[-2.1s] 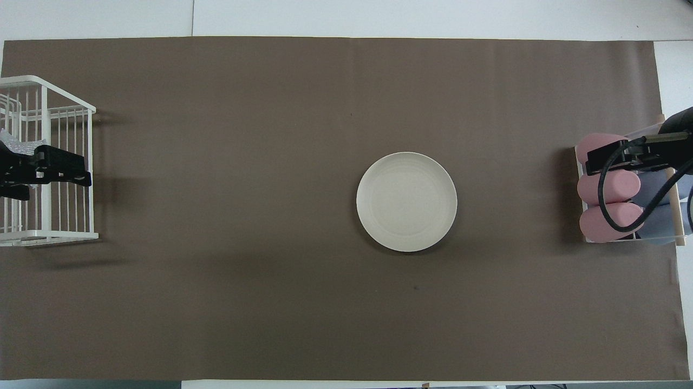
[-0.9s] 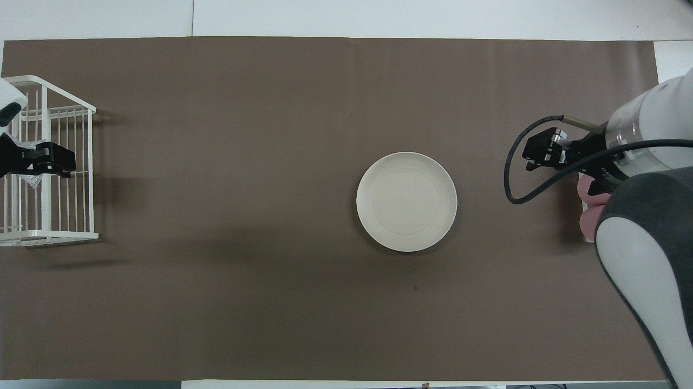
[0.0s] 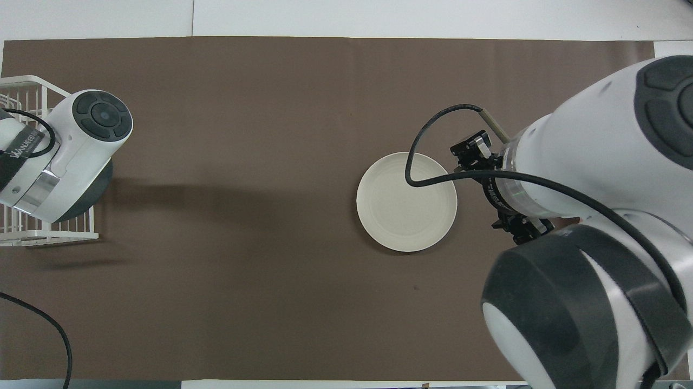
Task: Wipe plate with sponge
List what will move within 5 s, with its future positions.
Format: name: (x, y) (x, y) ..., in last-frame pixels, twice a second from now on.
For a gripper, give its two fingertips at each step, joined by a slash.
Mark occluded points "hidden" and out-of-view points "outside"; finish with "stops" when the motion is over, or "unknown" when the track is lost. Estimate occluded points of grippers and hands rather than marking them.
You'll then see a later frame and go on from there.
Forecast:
silver mesh sponge: hidden hidden hidden hidden (63, 160) (112, 157) (176, 175) (223, 205) (240, 217) hidden hidden
robot's left gripper: (70, 163)/(13, 156) (58, 163)/(12, 158) (37, 161)/(30, 160) (19, 148)/(16, 148) (38, 146)/(36, 147) (99, 147)/(98, 148) (165, 165)/(164, 167) (205, 207)/(205, 208) (230, 214)/(230, 214) (258, 212)/(258, 213) (260, 212)/(260, 213)
robot's right gripper: (496, 220)/(460, 170) (435, 224)/(407, 173) (399, 224)/(371, 174) (379, 218)/(359, 164) (335, 222)/(323, 168) (319, 216)/(309, 161) (315, 219)/(305, 164) (313, 216)/(302, 161) (308, 219)/(297, 164) (296, 236)/(282, 182) (295, 241)/(282, 187)

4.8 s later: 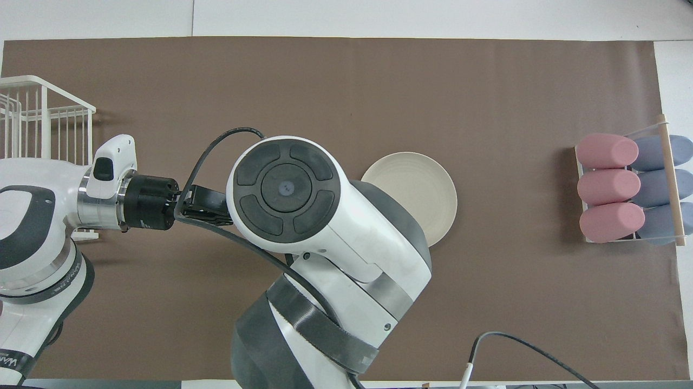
silver mesh sponge: hidden hidden hidden hidden (307, 199) (332, 210) (354, 215) (370, 210) (398, 216) (420, 211) (394, 215)
robot's left gripper: (260, 212)/(260, 213) (260, 212)/(260, 213) (261, 214)/(261, 214) (261, 212)/(261, 217) (244, 209)/(245, 222) (204, 215)/(196, 224) (176, 224)/(157, 229) (151, 231)/(121, 231) (142, 229)/(107, 232) (140, 225)/(106, 229) (140, 222)/(105, 227)
robot's right gripper: (293, 242)/(280, 189) (295, 236)/(284, 191) (291, 222)/(288, 211) (292, 222)/(290, 216) (316, 199)/(315, 194) (351, 215)/(350, 211) (362, 213)/(361, 208) (380, 208)/(379, 204) (404, 213)/(402, 209) (434, 204)/(432, 200) (403, 212)/(401, 208)

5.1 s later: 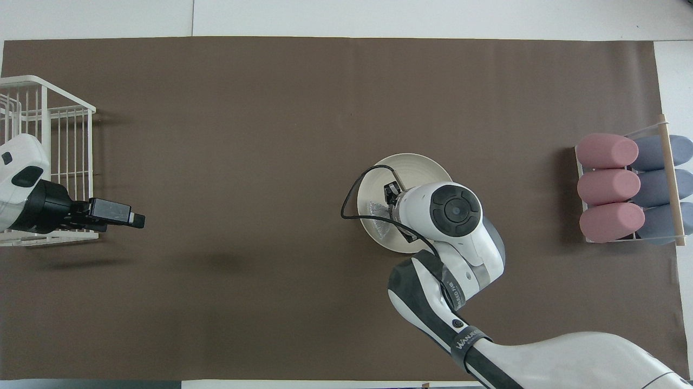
silver mesh sponge: (384, 217) (379, 217) (417, 201) (401, 207) (375, 216) (350, 206) (313, 215) stops
robot's left gripper: (139, 222)/(104, 226) (137, 211)/(101, 216) (139, 207)/(103, 212) (139, 206)/(103, 212) (141, 206)/(105, 212) (146, 206)/(109, 212) (180, 204)/(159, 214) (198, 207)/(199, 217) (264, 226)/(257, 229) (299, 232)/(287, 233) (302, 234)/(301, 234)
robot's right gripper: (391, 214)/(389, 210) (389, 210)/(388, 207) (429, 192)/(426, 189) (401, 205)/(399, 201) (373, 218)/(372, 214) (363, 201)/(361, 197) (322, 217)/(321, 211) stops

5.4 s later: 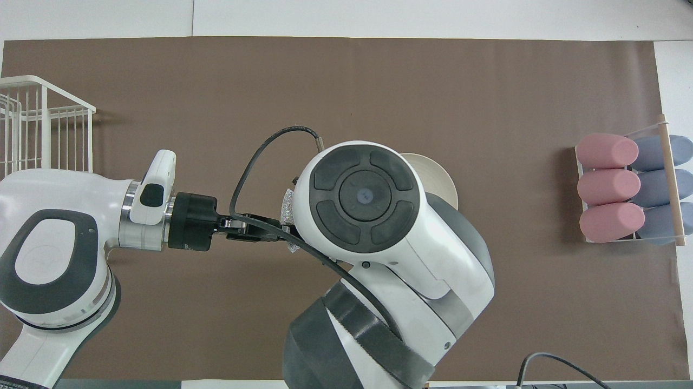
silver mesh sponge: (312, 219) (308, 218) (287, 222) (243, 223) (174, 227) hidden hidden hidden hidden hidden (27, 137)
robot's left gripper: (302, 233)/(301, 234) (301, 233)/(300, 233) (281, 236)/(280, 236) (238, 238)/(235, 238) (176, 242)/(173, 242) (111, 244)/(107, 244) (53, 206)/(49, 206) (35, 165)/(31, 164) (26, 155)/(22, 154) (31, 154)/(26, 153) (44, 157)/(8, 148)
robot's right gripper: (323, 220)/(322, 214) (338, 231)/(326, 185) (438, 194)/(402, 150) (553, 177)/(498, 154) (609, 169)/(548, 162) (645, 162)/(585, 163) (652, 178)/(590, 180) (658, 194)/(597, 195) (663, 190)/(603, 195) (680, 180)/(621, 189) (684, 178)/(626, 188)

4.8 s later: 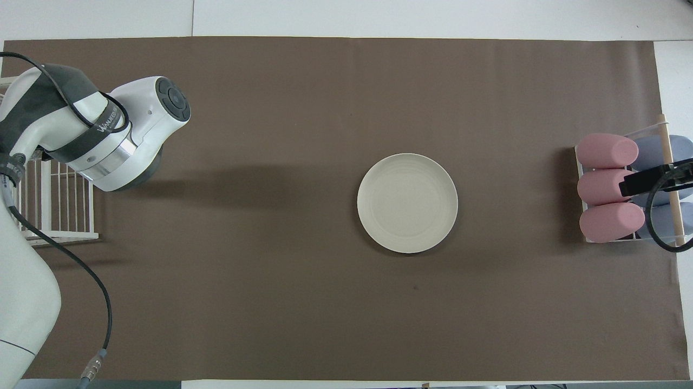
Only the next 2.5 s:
robot's left gripper: (39, 156)/(15, 150) (59, 160)/(5, 147) (76, 156)/(15, 153) (78, 146)/(16, 160) (53, 169)/outside (76, 182)/(15, 195)

